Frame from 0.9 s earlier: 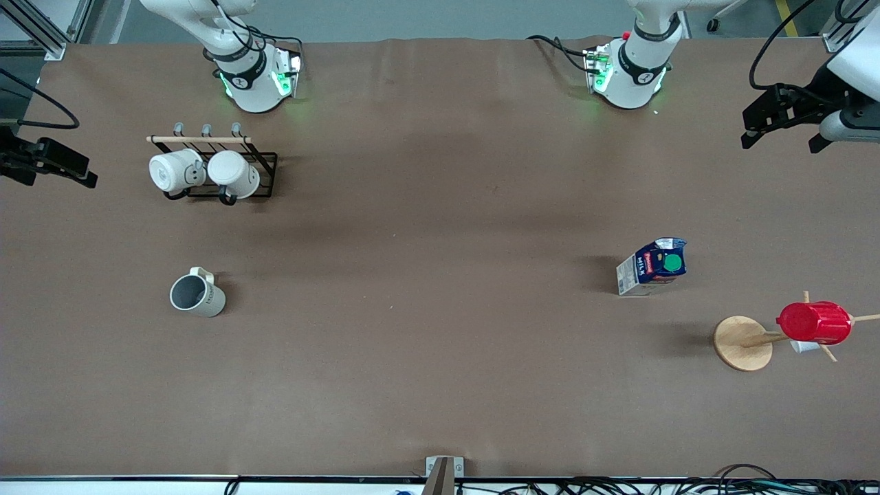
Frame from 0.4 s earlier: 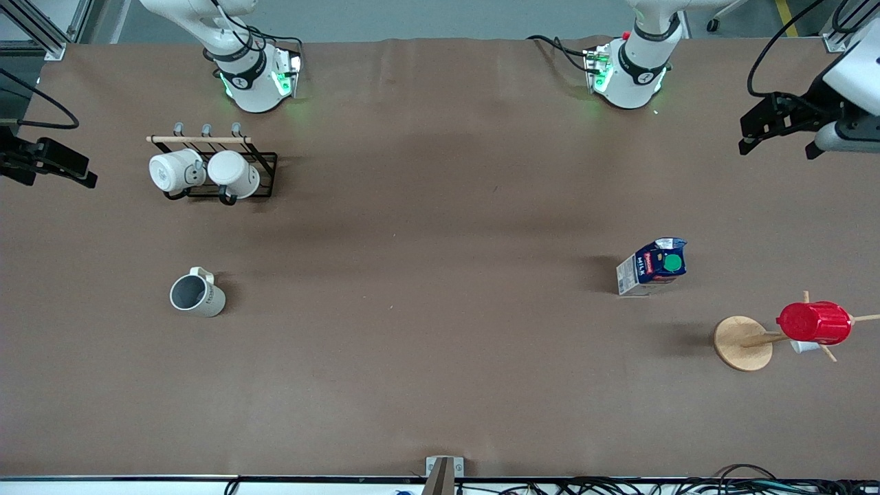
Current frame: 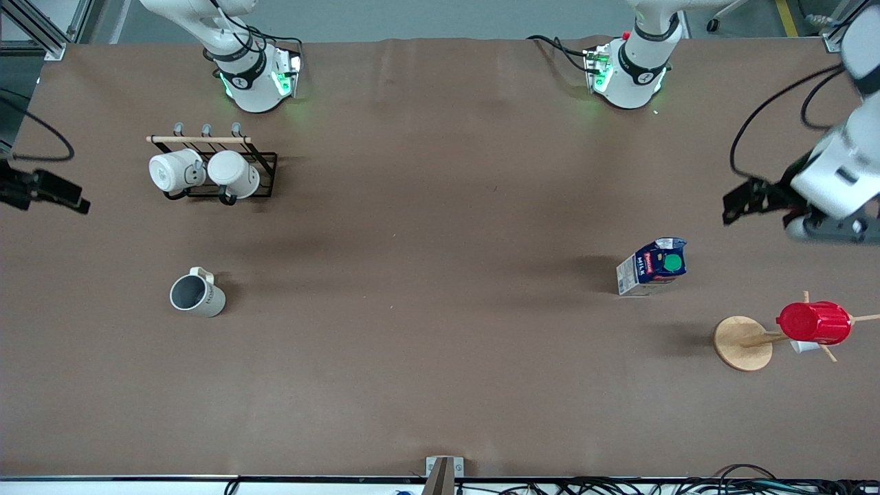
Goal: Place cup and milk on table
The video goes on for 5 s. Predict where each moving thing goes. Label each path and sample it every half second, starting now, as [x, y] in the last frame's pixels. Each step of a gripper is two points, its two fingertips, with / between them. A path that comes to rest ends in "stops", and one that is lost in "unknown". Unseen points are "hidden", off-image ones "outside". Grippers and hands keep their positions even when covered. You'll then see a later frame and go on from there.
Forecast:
grey mug: [197, 293] [197, 293] [197, 293] [197, 293] [200, 290] [268, 275] [375, 275] [423, 280] [432, 275] stops
blue and white milk carton: [650, 267] [650, 267] [650, 267] [650, 267] [650, 267] [652, 268] [655, 271] [604, 263] [546, 262] [511, 266] [479, 267]
robot's left gripper: [727, 219]/[783, 222] [686, 256]/[731, 259] [668, 260]/[711, 262] [658, 257]/[697, 259] [655, 259]/[685, 260] [656, 260]/[676, 261] [660, 263]/[677, 264] [607, 253]/[623, 253] [545, 254]/[561, 252] [502, 267]/[517, 263] [479, 260]/[494, 257]
robot's right gripper: [32, 204]/[86, 207] [101, 282]/[144, 281] [141, 293]/[180, 292] [165, 298]/[186, 298] [176, 297]/[178, 297] [239, 281]/[241, 281] [358, 281]/[360, 280] [405, 283]/[407, 283] [416, 276]/[418, 276] [409, 276]/[426, 275] [363, 283]/[405, 286]

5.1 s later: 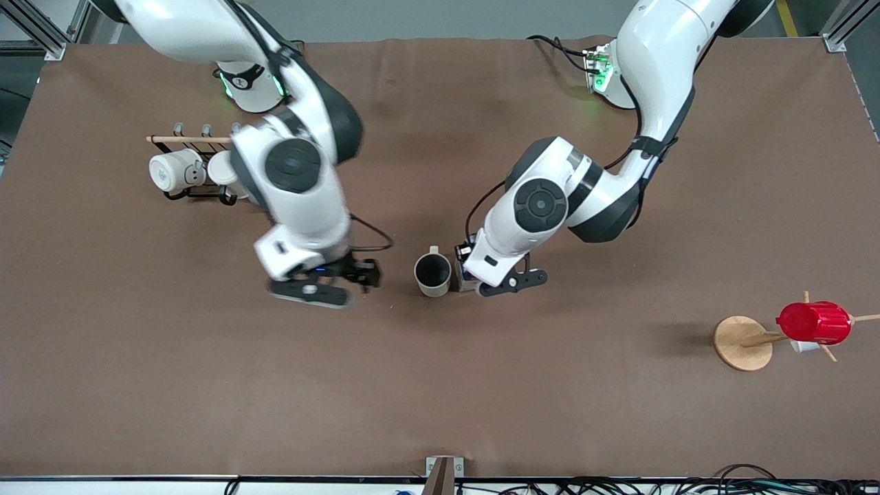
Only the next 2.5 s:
robot's left gripper: [472, 258]/[487, 254] [464, 255]/[479, 252] [452, 260]/[490, 253] [537, 274]/[584, 261] [692, 235]/[752, 228] [726, 182]/[786, 180]
robot's right gripper: [323, 281]/[368, 288] [148, 261]/[195, 281] [16, 198]/[71, 213] [24, 191]/[78, 202] [28, 186]/[83, 194] [29, 186]/[84, 194]

